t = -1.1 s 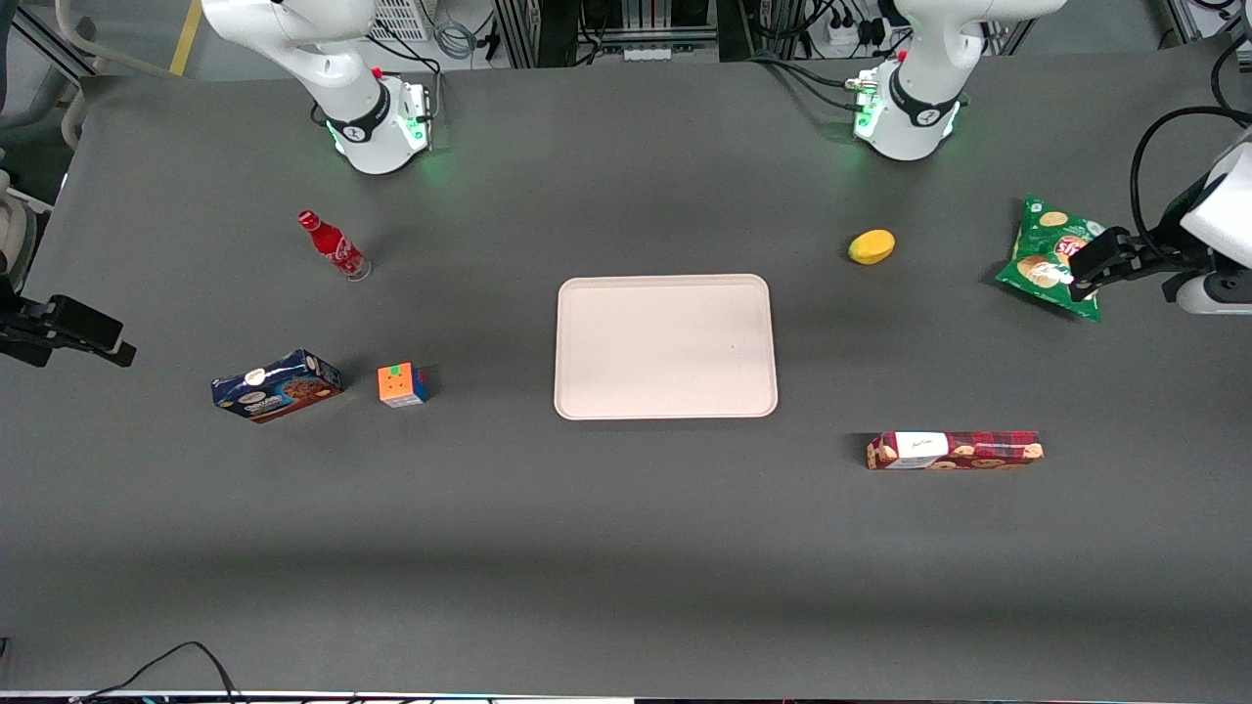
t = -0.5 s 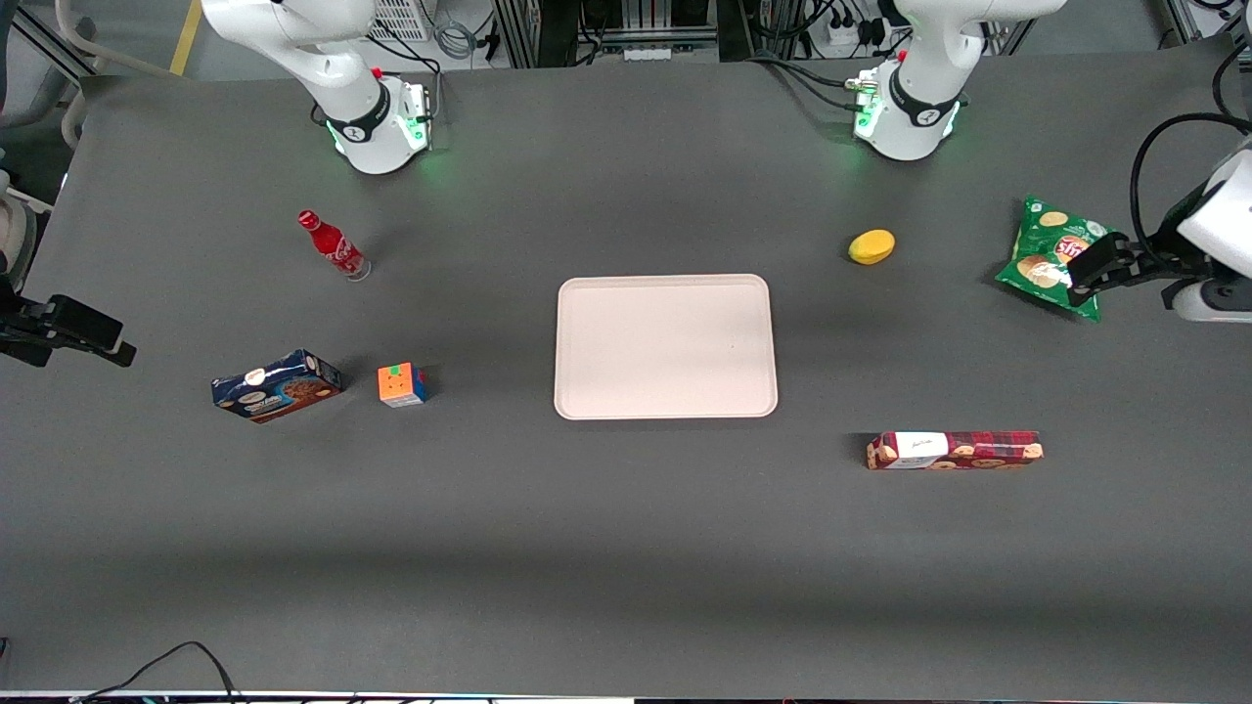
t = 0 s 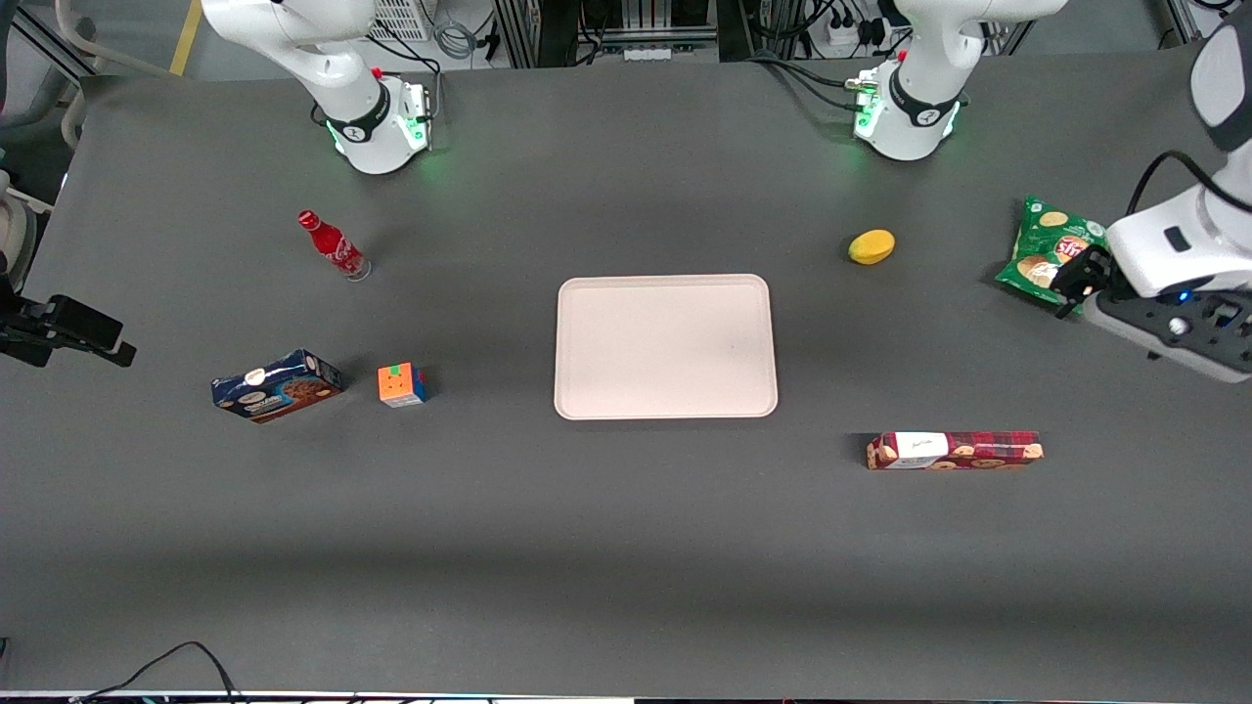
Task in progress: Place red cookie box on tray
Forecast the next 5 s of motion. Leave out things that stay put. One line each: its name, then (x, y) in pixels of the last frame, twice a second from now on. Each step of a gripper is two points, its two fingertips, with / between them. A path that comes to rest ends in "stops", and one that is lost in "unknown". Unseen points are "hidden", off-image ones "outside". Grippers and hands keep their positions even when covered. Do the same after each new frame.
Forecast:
red cookie box: (955, 450) (955, 450) (955, 450) (955, 450) (953, 450) (951, 450) (960, 447) (975, 399) (918, 368) (845, 343) (772, 317)
gripper: (1063, 312)/(1148, 348) (1068, 382)/(1126, 439) (1003, 417)/(1038, 471) (967, 418)/(996, 469) (940, 424)/(966, 474) (937, 443)/(945, 460) (944, 451)/(951, 461) (966, 407)/(978, 415) (921, 322)/(935, 326) (796, 305)/(810, 307) (759, 316)/(770, 316)

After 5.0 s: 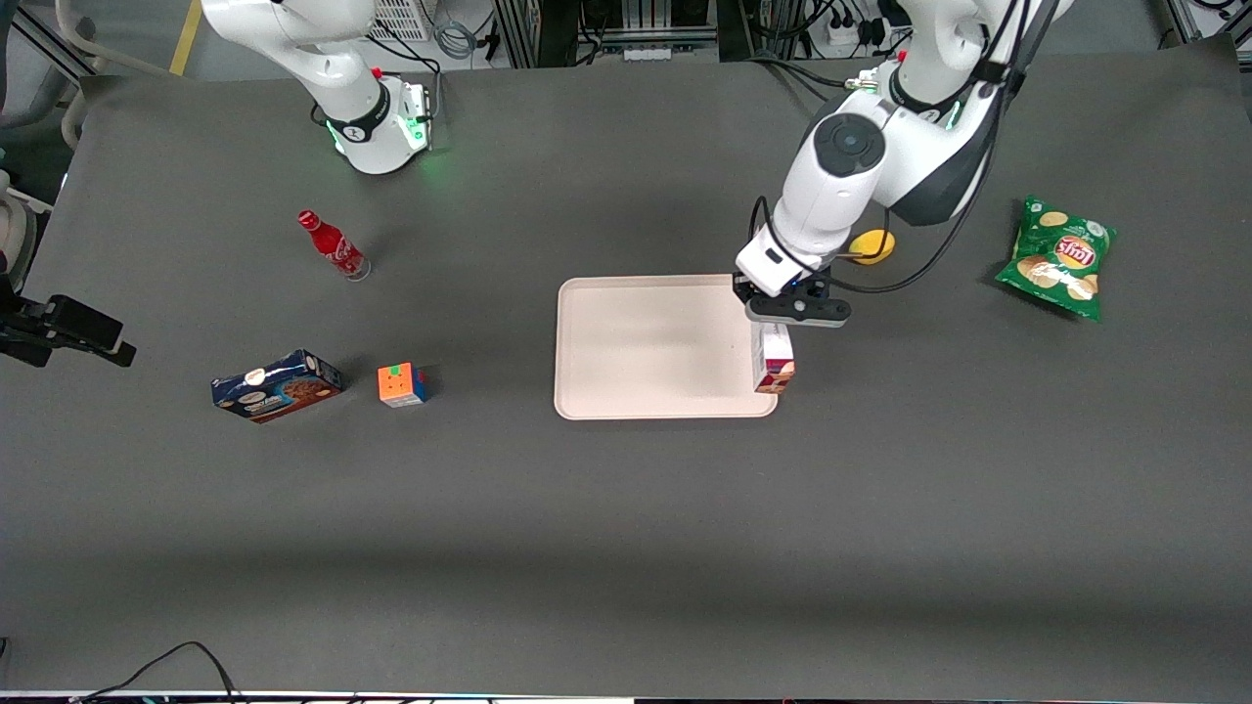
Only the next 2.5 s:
red cookie box: (771, 317) (765, 322) (760, 328) (755, 333) stops
gripper: (759, 316)/(770, 316) (744, 322)/(755, 322) (738, 328)/(749, 328) (744, 337)/(754, 337) (735, 337)/(760, 339) (730, 343)/(784, 345)

